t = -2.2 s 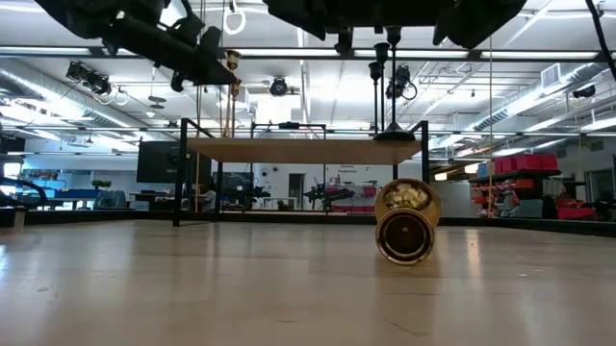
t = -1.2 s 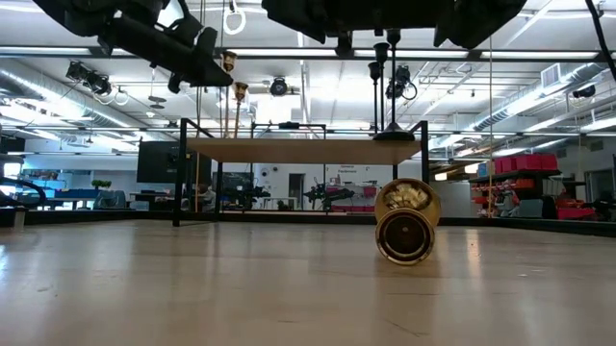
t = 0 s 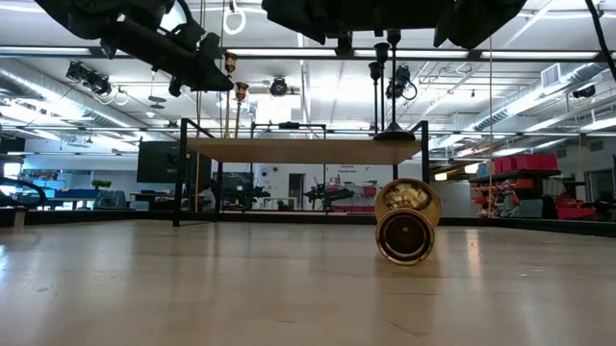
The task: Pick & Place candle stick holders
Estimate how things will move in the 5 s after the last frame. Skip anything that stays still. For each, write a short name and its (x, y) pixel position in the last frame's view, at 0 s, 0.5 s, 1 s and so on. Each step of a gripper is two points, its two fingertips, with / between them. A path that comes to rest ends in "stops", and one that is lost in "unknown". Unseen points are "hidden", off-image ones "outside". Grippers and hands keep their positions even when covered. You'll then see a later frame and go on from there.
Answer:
tall gold candlestick holder: (407, 220) (407, 220) (407, 220) (407, 220) (407, 220) (407, 220) (408, 220) (414, 220) (420, 220) (321, 132) (269, 62)
robot's left gripper: (233, 88)/(233, 88) (229, 93)/(234, 90) (214, 101)/(221, 96) (196, 73)/(191, 58) (196, 59)/(191, 43) (200, 64)/(191, 48) (202, 73)/(195, 59) stops
robot's right gripper: (261, 5)/(269, 14) (261, 6)/(268, 15) (263, 16)/(270, 23) (292, 35)/(296, 40) (370, 80)/(367, 84) (412, 168)/(397, 163) (411, 207)/(392, 198) (410, 242)/(391, 230) (392, 236)/(390, 234) (292, 136)/(292, 136) (248, 60)/(248, 60)

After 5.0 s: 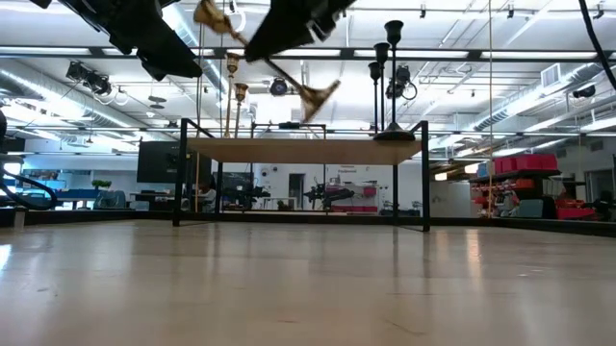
tall gold candlestick holder: (269, 62) (236, 28) (248, 12) (249, 12) (249, 12) (249, 13) (248, 16) (239, 26) (231, 55) (229, 69) (218, 83)
robot's left gripper: (202, 74)/(194, 61) (211, 64)/(204, 51) (232, 15)/outside outside (274, 15)/(273, 2) (273, 7)/(273, 7) (271, 24)/(271, 24) (258, 32)/(258, 32) (242, 71)/(242, 71) (240, 85)/(240, 85) (231, 98)/(231, 98)
robot's right gripper: (248, 60)/(248, 60) outside outside outside outside outside outside outside outside outside outside

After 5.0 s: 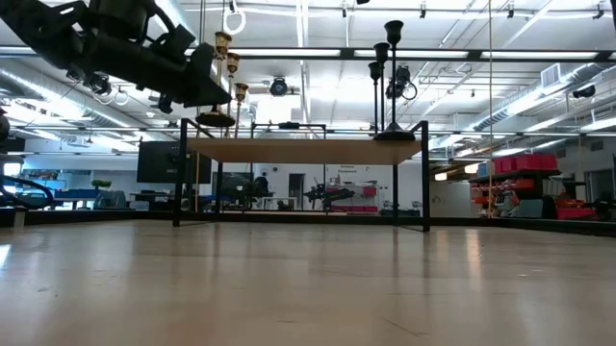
tall gold candlestick holder: (218, 83) (215, 85) (216, 88) (221, 92) (222, 95) stops
robot's left gripper: (231, 98)/(231, 98) (228, 102)/(228, 102) (235, 104)/(235, 104) (236, 115)/(236, 115) (236, 116)/(237, 115) (233, 112)/(233, 112) (228, 110)/(230, 109) (229, 108)/(231, 108) (225, 108)/(233, 105) (207, 82)/(213, 77) (178, 62)/(174, 55)
robot's right gripper: outside outside outside outside outside outside outside outside outside outside (385, 29)/(386, 34)

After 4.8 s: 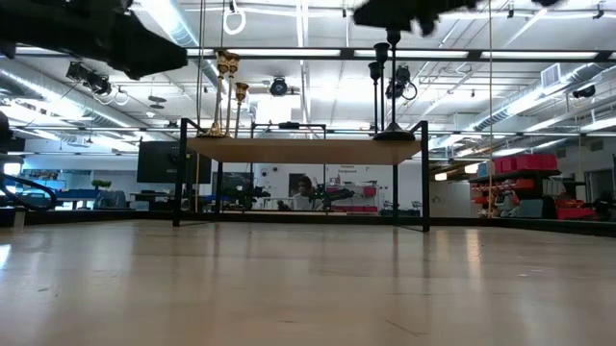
robot's left gripper: (190, 62)/(189, 55) (159, 78)/(150, 69) (146, 104)/(136, 95) (164, 90)/(150, 80) (163, 97)/(148, 87) (158, 75)/(143, 63) (164, 65)/(151, 52) (170, 74)/(163, 63) (172, 79)/(168, 69) (168, 70)/(158, 58) (169, 73)/(161, 61)
robot's right gripper: (345, 16)/(349, 19) (430, 63)/(432, 67) (452, 89)/(456, 94) (452, 85)/(456, 90) (481, 57)/(483, 64) (531, 33)/(531, 43) (523, 59)/(526, 67) (532, 2)/(520, 10) (506, 78)/(497, 81) (498, 90)/(490, 94) (487, 94)/(481, 97)

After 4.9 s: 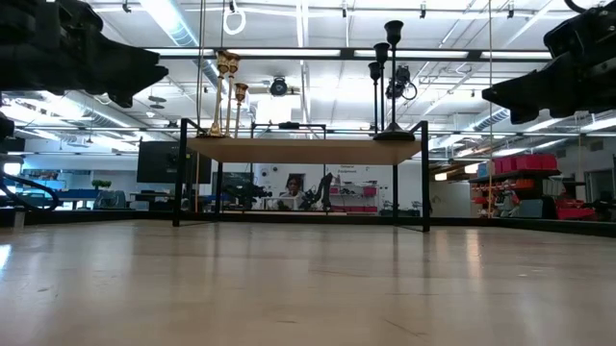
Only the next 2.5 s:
robot's left gripper: (169, 72)/(160, 60) (168, 71)/(160, 60) (168, 71)/(160, 60) (169, 72)/(160, 60) (154, 57)/(138, 42) (154, 57)/(138, 42)

